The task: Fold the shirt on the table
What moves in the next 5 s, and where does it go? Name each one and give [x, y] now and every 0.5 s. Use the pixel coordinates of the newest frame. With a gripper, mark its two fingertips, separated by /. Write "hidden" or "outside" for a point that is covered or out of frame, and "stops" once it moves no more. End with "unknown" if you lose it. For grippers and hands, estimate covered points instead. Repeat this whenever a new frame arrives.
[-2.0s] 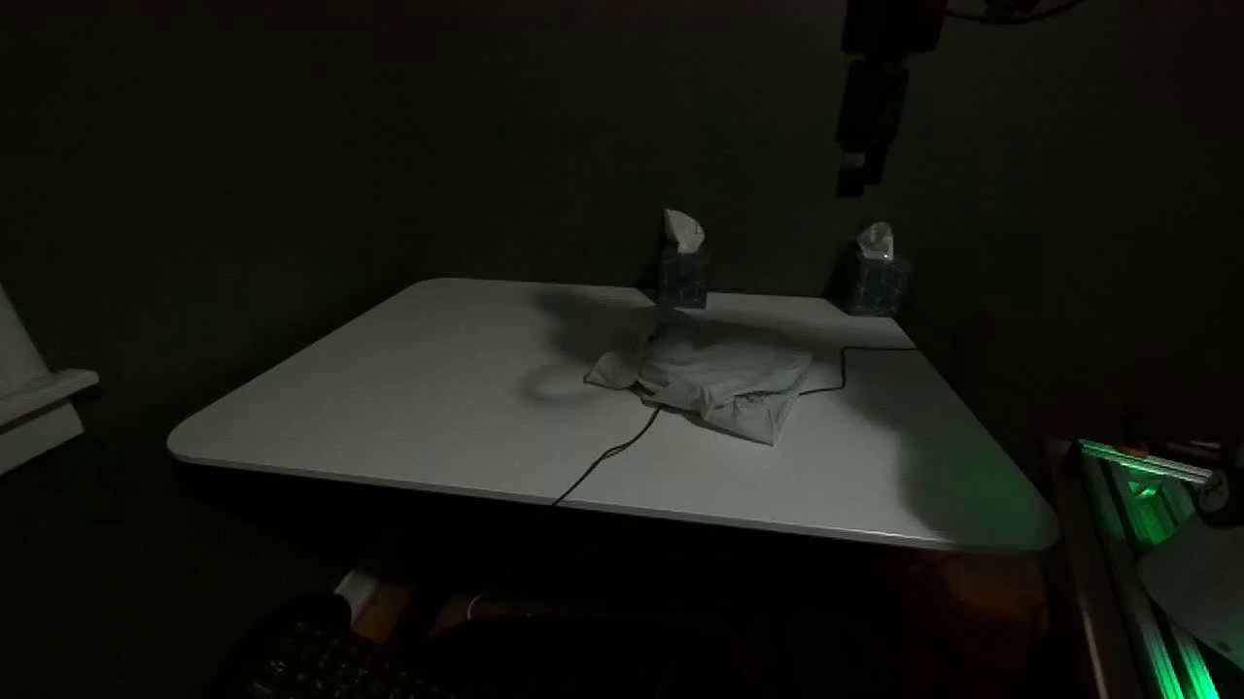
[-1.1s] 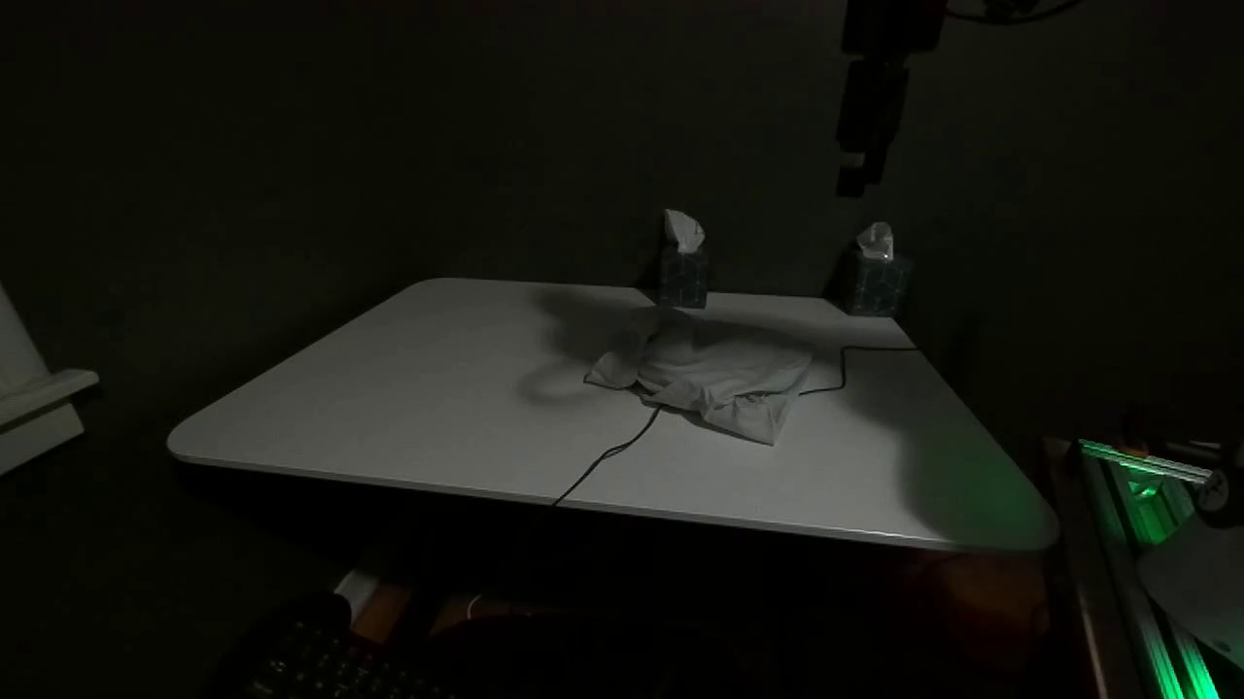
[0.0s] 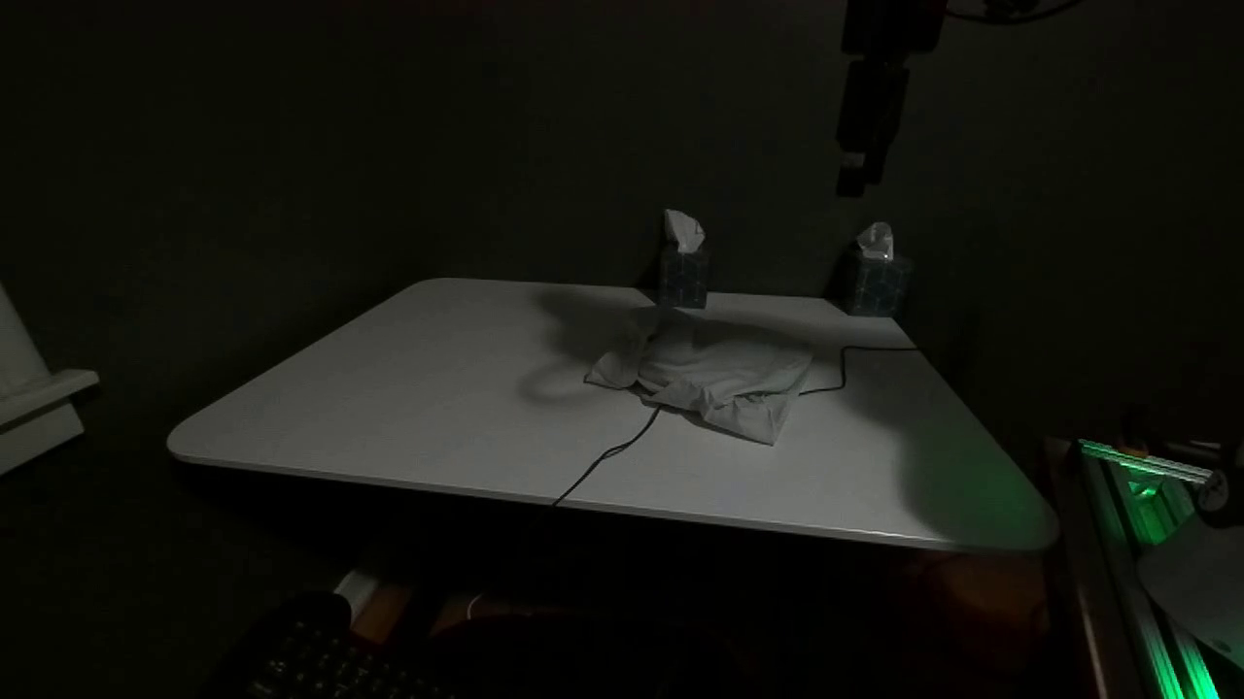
gripper: [868, 184]/[850, 197] [868, 184]/[850, 197] [848, 190]/[828, 206] [789, 259]/[764, 289] [766, 313]/[738, 349] [755, 338]/[723, 375] [747, 361]/[715, 400] [745, 380]/[714, 420] [742, 399]/[726, 423] [728, 411]/[727, 412] [716, 400]/[715, 401]

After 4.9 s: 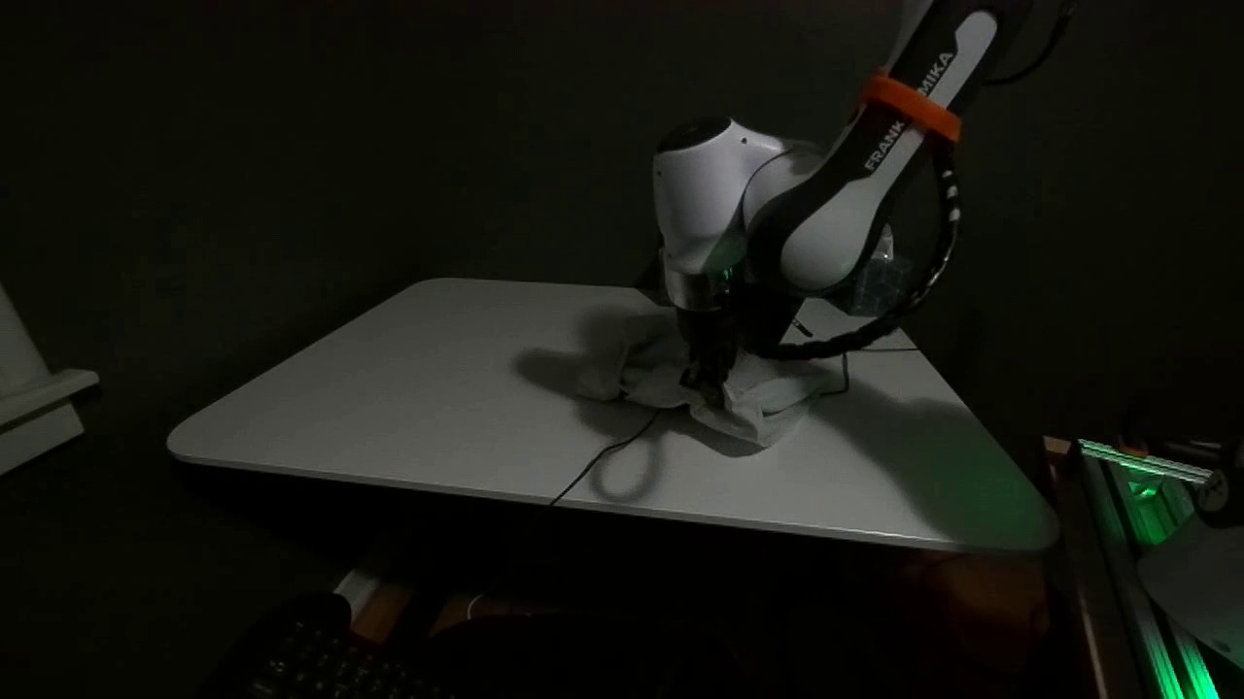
light grey shirt: [707, 381] [698, 398] [704, 396] [721, 400] [730, 402] [742, 399] [745, 396] [747, 393] [748, 391] [754, 394] [758, 399]
gripper: [717, 401]/[716, 402] [717, 392]/[716, 394] [750, 367]/[749, 367] [788, 376]/[787, 376] [796, 370]/[795, 370] [818, 372]/[817, 373] [822, 370]/[820, 371] [821, 368]/[820, 369] [826, 359]/[809, 371] [817, 330]/[786, 359] [840, 317]/[810, 351]

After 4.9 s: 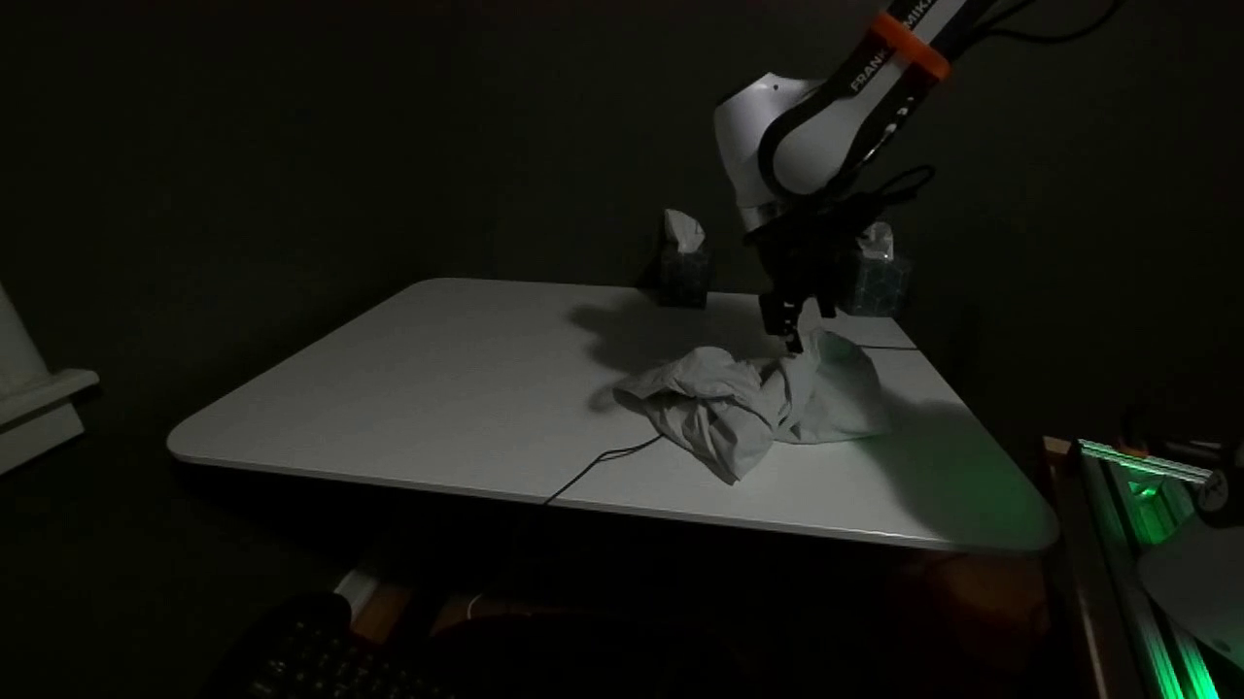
gripper: [828, 317]/[798, 350] [850, 339]/[808, 366] [847, 346]/[802, 371] [823, 390]/[777, 417] [802, 419]/[751, 443] [785, 421]/[735, 444] [772, 425]/[747, 438] [769, 408]/[766, 409] [774, 350]/[771, 351] [763, 313]/[761, 315] [765, 329]/[762, 330]

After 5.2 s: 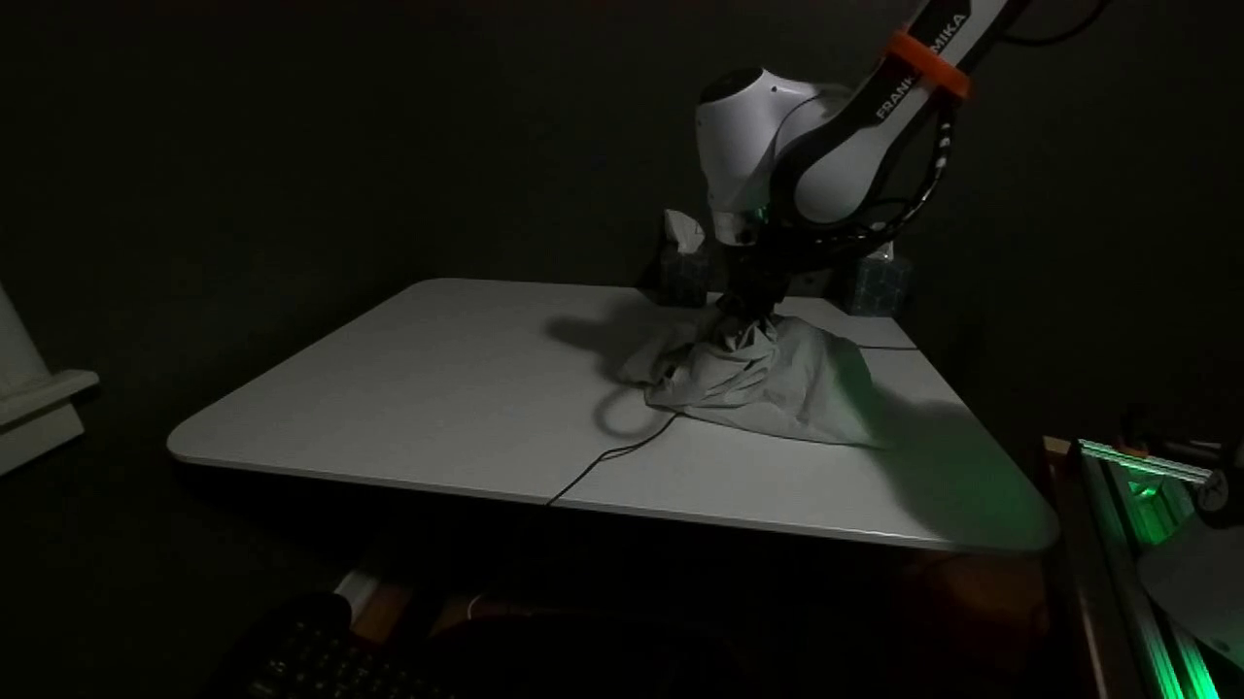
light grey shirt: [760, 377] [740, 368] [731, 367] [723, 365] [717, 363] stops
gripper: [763, 329]/[761, 331] [735, 315]/[734, 316] [719, 346]/[718, 347] [717, 364]/[715, 366] [716, 345]/[699, 359] [721, 297]/[688, 313] [737, 302]/[692, 311] [768, 350]/[716, 352] [784, 370]/[732, 366] [775, 384]/[725, 375] [778, 373]/[728, 369]

